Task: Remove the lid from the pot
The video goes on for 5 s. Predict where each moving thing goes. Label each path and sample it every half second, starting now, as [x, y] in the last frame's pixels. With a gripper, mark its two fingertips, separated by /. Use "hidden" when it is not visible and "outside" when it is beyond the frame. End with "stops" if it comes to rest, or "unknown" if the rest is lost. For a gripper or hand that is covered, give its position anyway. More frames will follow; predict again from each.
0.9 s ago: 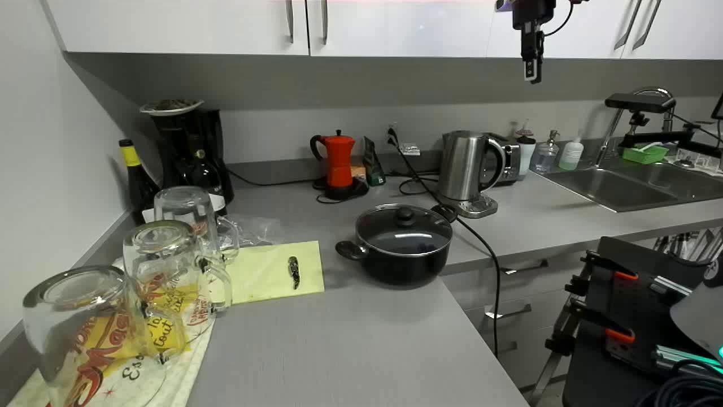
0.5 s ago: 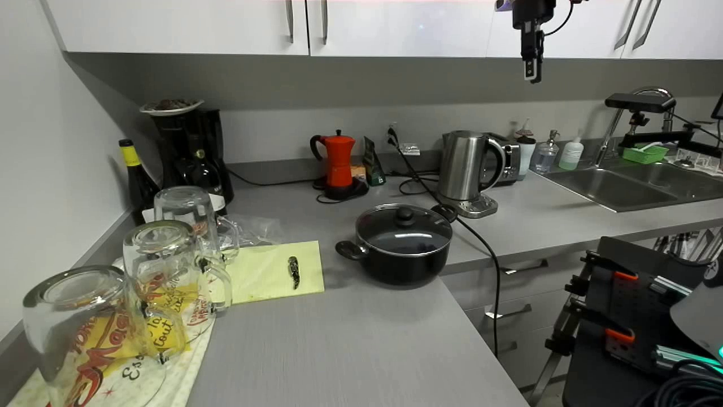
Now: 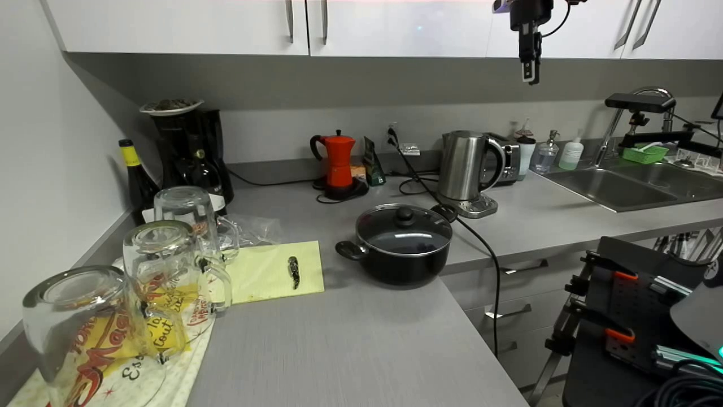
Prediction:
gripper: [535, 84]/[529, 83] [510, 98]/[506, 100] [471, 110]/[471, 115] [435, 130]/[439, 138] [414, 148]/[421, 157] [402, 170]/[412, 180] [397, 188]/[408, 199] [397, 199]/[409, 210] [397, 206]/[409, 218] [398, 213]/[407, 222] [398, 213]/[405, 220]

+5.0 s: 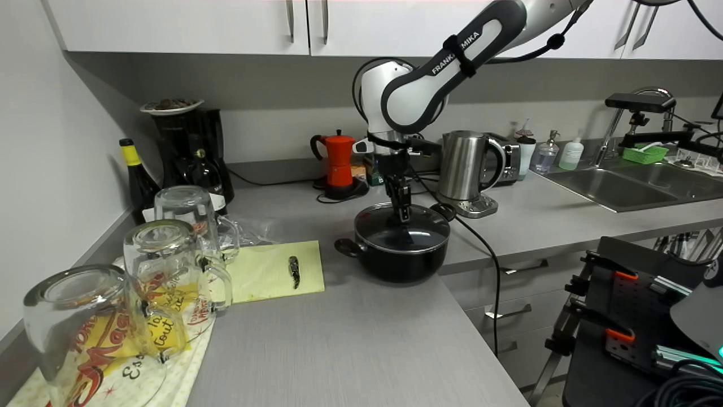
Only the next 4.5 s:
glass pot lid: [402, 226] [404, 219] [400, 223] [396, 227] [389, 249] [392, 294] [402, 337] [398, 344] [394, 351] [392, 355]
gripper: [398, 213]/[405, 220] [400, 204]/[407, 211] [397, 199]/[407, 207] [389, 208]/[403, 218] [379, 227]/[395, 238] [381, 270]/[401, 283] [390, 313]/[413, 326] [386, 332]/[409, 345] [380, 333]/[402, 346] [370, 323]/[407, 345]

